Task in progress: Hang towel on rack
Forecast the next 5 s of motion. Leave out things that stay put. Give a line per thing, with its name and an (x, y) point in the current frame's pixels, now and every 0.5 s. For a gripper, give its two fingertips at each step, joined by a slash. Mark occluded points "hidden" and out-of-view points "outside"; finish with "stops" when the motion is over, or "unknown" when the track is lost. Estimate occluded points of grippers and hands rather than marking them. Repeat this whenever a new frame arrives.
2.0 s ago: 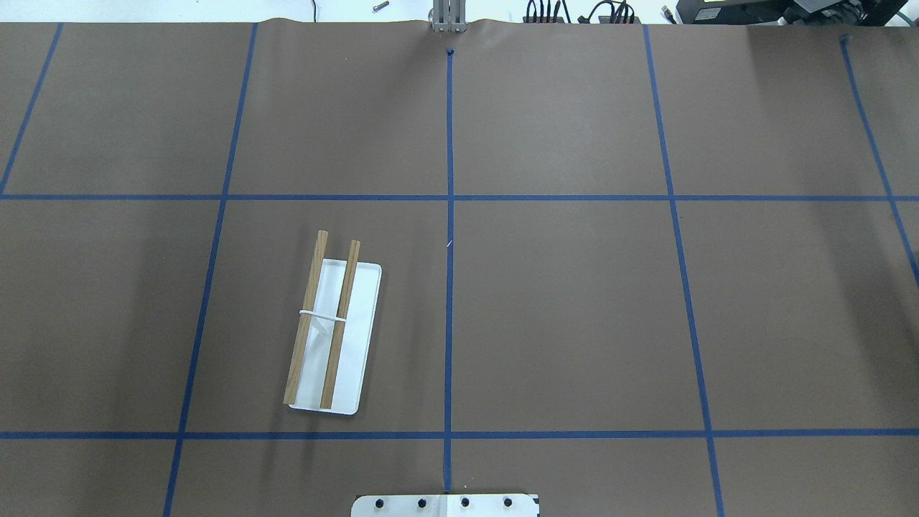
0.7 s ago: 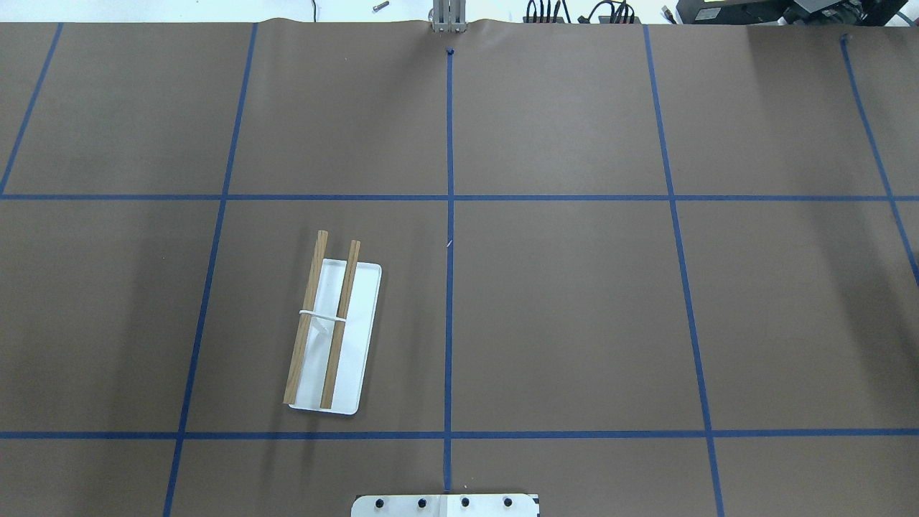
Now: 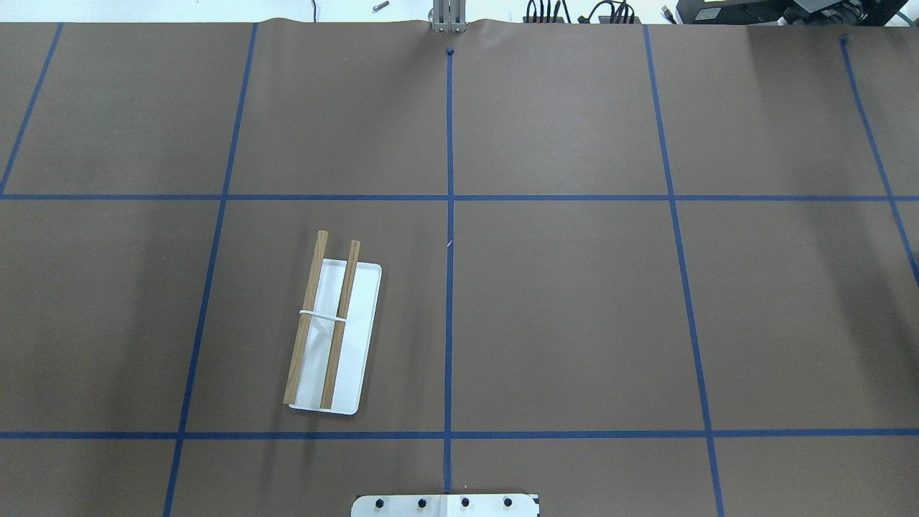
blue towel: hidden hidden hidden hidden hidden hidden hidden hidden (906, 189) (856, 118) (755, 111)
robot's left gripper: outside outside outside outside outside outside outside outside outside outside (50, 91)/(98, 53)
robot's right gripper: outside outside outside outside outside outside outside outside outside (913, 38)/(914, 39) (795, 38)/(797, 39)

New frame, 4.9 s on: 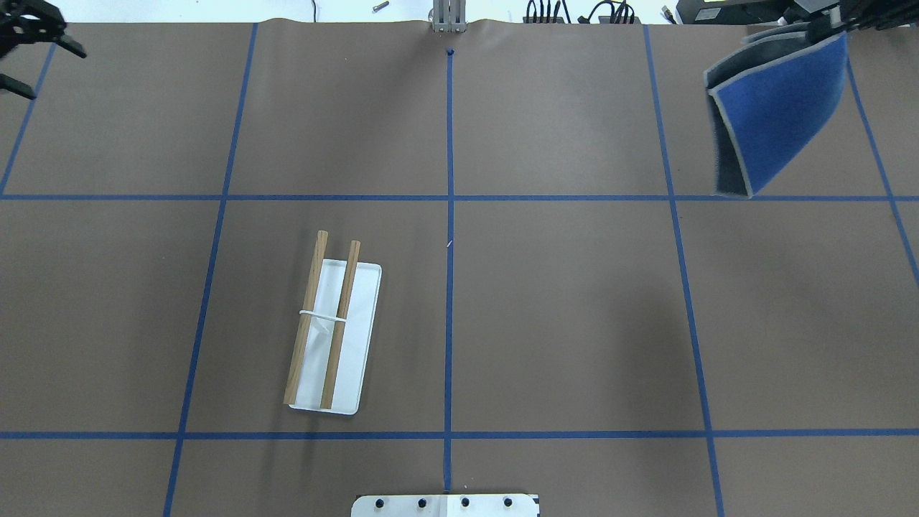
blue towel: (773, 106) (634, 148) (574, 178) (546, 193) (535, 197) (533, 198) (526, 202) (489, 224) (452, 245) (407, 278) (373, 347)
robot's left gripper: (28, 91)/(77, 54) (192, 104)/(234, 58) (309, 129)/(347, 80) (415, 171)/(444, 111) (455, 184)/(478, 120) (471, 199)/(494, 135) (481, 191)/(496, 150) (482, 174)/(483, 173) (446, 186)/(447, 185) (396, 231)/(396, 231) (347, 295)/(348, 294)
robot's right gripper: (813, 36)/(815, 36) (652, 95)/(654, 95) (593, 129)/(595, 129) (564, 144)/(567, 144) (554, 149)/(556, 149) (551, 148)/(553, 149) (552, 149)/(554, 149) (546, 152)/(558, 152) (564, 166)/(620, 163) (609, 147)/(678, 142) (617, 143)/(686, 139)

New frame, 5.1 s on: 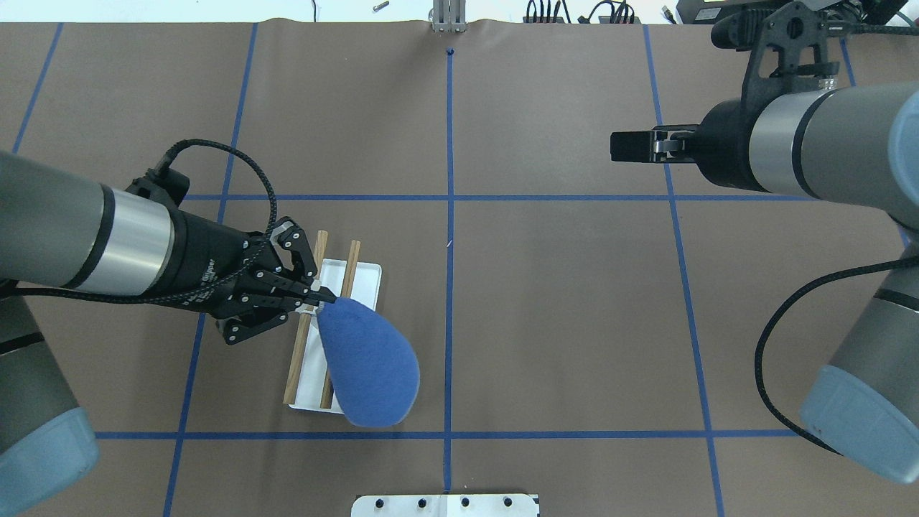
blue towel: (368, 362) (324, 316) (305, 292) (319, 299) (326, 300) stops
robot's left gripper: (331, 296)/(332, 296) (244, 256)/(245, 255) (200, 242)/(200, 241) (177, 246)/(202, 222) (82, 197)/(132, 159) outside outside outside outside outside outside
robot's right gripper: (617, 143)/(686, 139) (619, 143)/(688, 139) (618, 140)/(687, 136) (626, 135)/(695, 133) (701, 147)/(773, 138) (846, 162)/(918, 151) outside outside outside outside outside

